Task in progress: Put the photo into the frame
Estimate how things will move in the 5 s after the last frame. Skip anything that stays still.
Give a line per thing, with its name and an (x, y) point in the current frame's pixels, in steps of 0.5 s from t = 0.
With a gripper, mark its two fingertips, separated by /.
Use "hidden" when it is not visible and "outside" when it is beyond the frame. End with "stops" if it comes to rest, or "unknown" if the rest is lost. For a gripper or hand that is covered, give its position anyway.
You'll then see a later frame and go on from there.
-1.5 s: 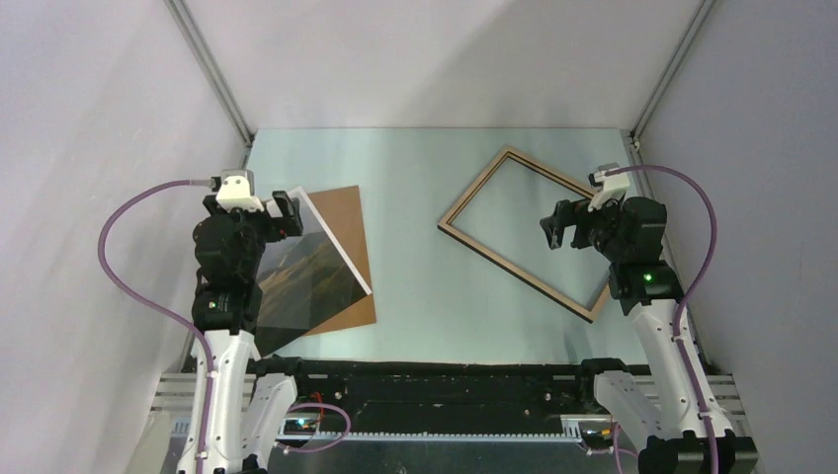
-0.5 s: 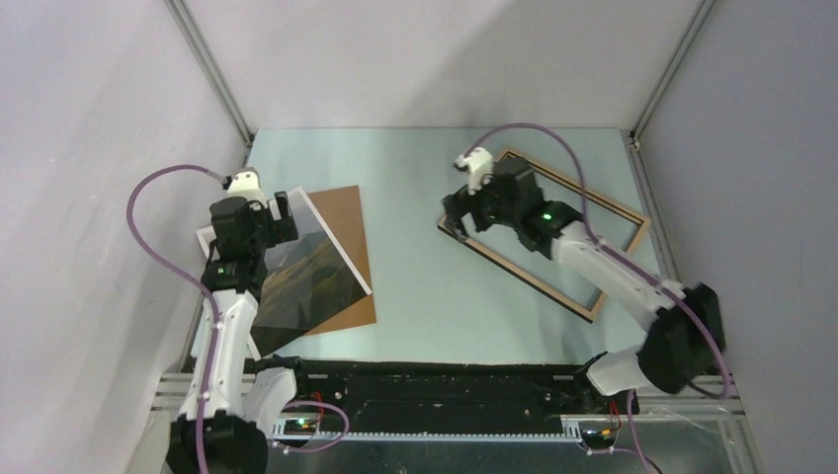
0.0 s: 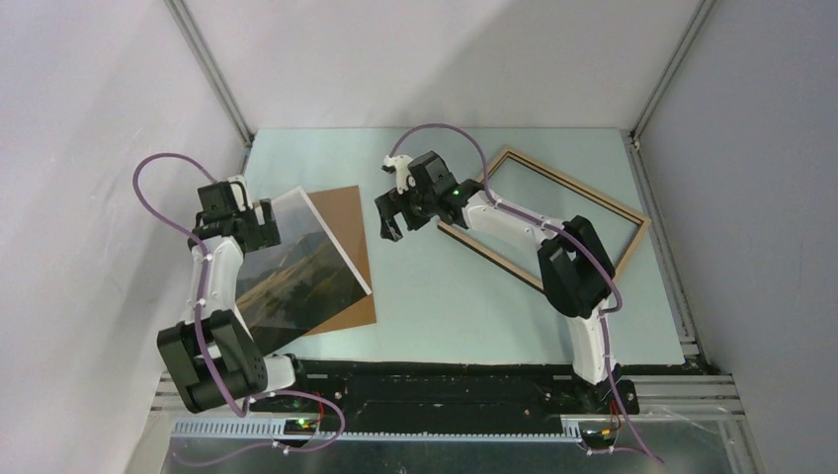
wooden picture frame: (546, 228) (546, 228) (546, 228) (539, 230) (527, 233) (502, 234) (489, 242) (483, 240) (478, 235) (473, 230) (474, 226)
robot's right gripper: (384, 234)/(409, 217) (449, 235)/(474, 215) (479, 256)/(502, 239) (483, 264)/(495, 254) (461, 250)/(466, 247) (438, 227)/(443, 228) (411, 219)/(429, 226) (422, 232)/(450, 234) (419, 268)/(441, 260) (419, 253)/(421, 252) (423, 239)/(423, 239)

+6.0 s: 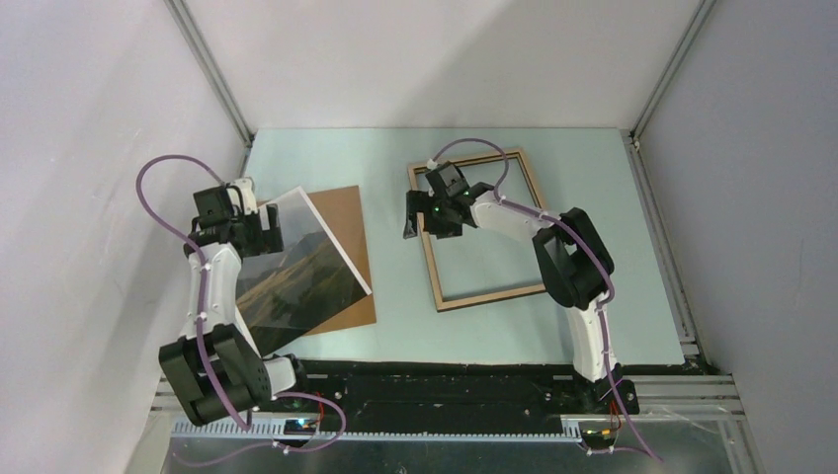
clear glazing sheet: (283, 268) (283, 268) (283, 268) (283, 268) (283, 268) (286, 268) (305, 266) (322, 266) (330, 266) (342, 258) (358, 246)
robot's left gripper: (241, 249)/(279, 244) (236, 263)/(272, 258) (231, 259)/(266, 254) (237, 264)/(270, 257) (237, 265)/(270, 258) (245, 266)/(276, 260) (261, 266)/(291, 262) (267, 269)/(298, 265) (274, 268)/(303, 264) (283, 263)/(311, 260) (291, 263)/(318, 259)
robot's right gripper: (406, 236)/(436, 236) (370, 220)/(397, 209) (358, 250)/(383, 241) (352, 252)/(377, 245) (348, 251)/(372, 247) (348, 249)/(372, 246) (361, 239)/(382, 242) (374, 238)/(388, 245) (381, 243)/(388, 248) (380, 244)/(385, 248) (385, 238)/(385, 238)

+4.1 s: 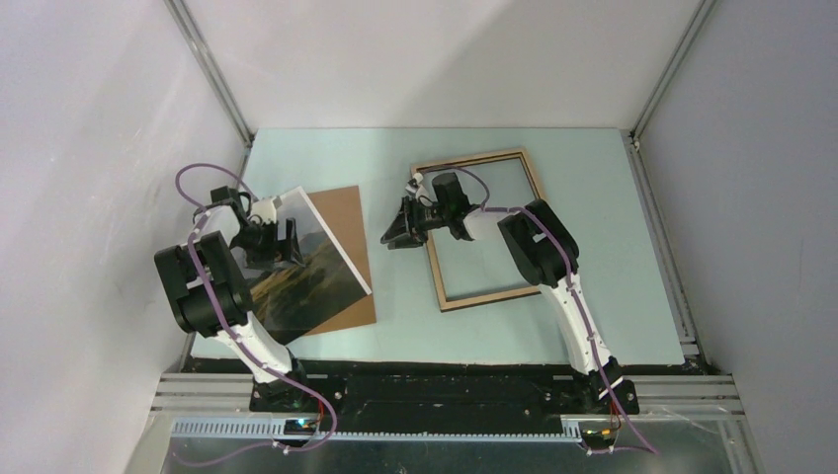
clear glazing sheet: (331, 266) (347, 255) (362, 243) (378, 232) (412, 218) (429, 214) (439, 216) (441, 217) (440, 217) stops
robot's left gripper: (275, 268)/(304, 263) (287, 259)/(314, 256) (290, 261)/(317, 258) (288, 233)/(316, 231) (330, 192)/(352, 192) (363, 182)/(377, 180) (389, 189)/(396, 187) (392, 192)/(394, 191) (394, 191)/(394, 191) (391, 197)/(391, 197) (391, 190)/(391, 190)
robot's right gripper: (381, 241)/(388, 247) (381, 245)/(385, 249) (390, 228)/(390, 228) (441, 197)/(441, 197) (473, 203)/(473, 203) (478, 194)/(478, 194) (482, 197)/(482, 197) (487, 201)/(487, 201) (486, 206)/(487, 206) (511, 194)/(524, 201) (543, 209)/(569, 215)

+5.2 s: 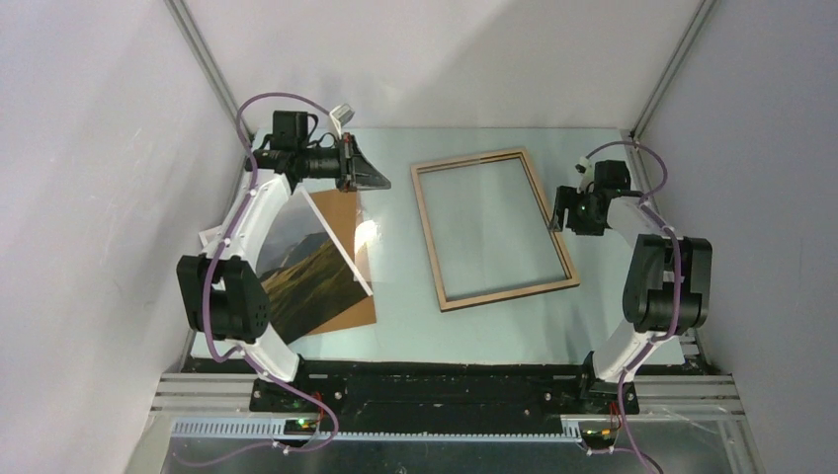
wooden picture frame: (488, 225) (484, 224) (471, 229) (450, 247) stops
clear glazing sheet: (432, 210) (436, 201) (440, 198) (443, 212) (445, 222) (450, 225) (455, 228) stops
robot's left gripper: (391, 184)/(391, 184) (392, 171)/(392, 171) (404, 166)/(404, 166) (404, 193)/(404, 193) (406, 198)/(406, 198) (412, 201)/(412, 201) (424, 209)/(424, 209) (425, 210)/(425, 210) stops
robot's right gripper: (550, 228)/(575, 231) (558, 242)/(562, 242) (537, 254)/(537, 254) (522, 265)/(522, 265) (521, 267)/(521, 267) (533, 243)/(548, 247) (559, 233)/(572, 240) stops

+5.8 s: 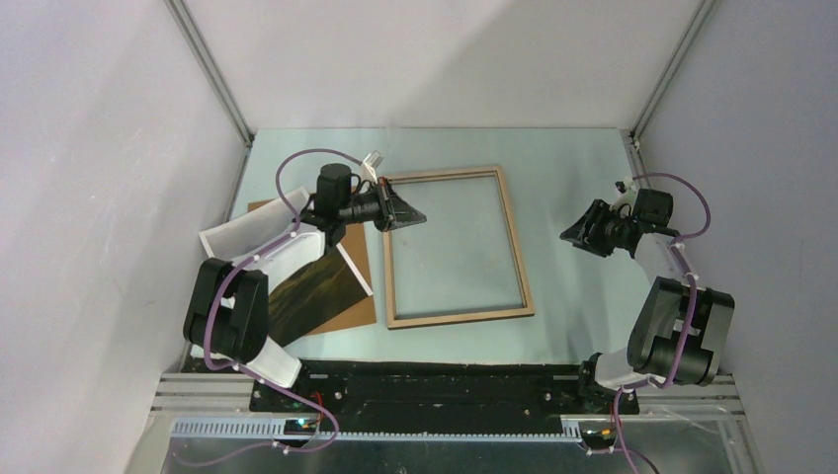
robot's right gripper: (563, 235)/(574, 242) (563, 235)/(574, 242) (564, 235)/(575, 242) (564, 235)/(575, 242) (565, 235)/(575, 242) (565, 235)/(575, 242) (560, 236)/(571, 243) (537, 238)/(548, 243) (517, 233)/(528, 236) (512, 233)/(521, 236) (514, 235)/(520, 236)

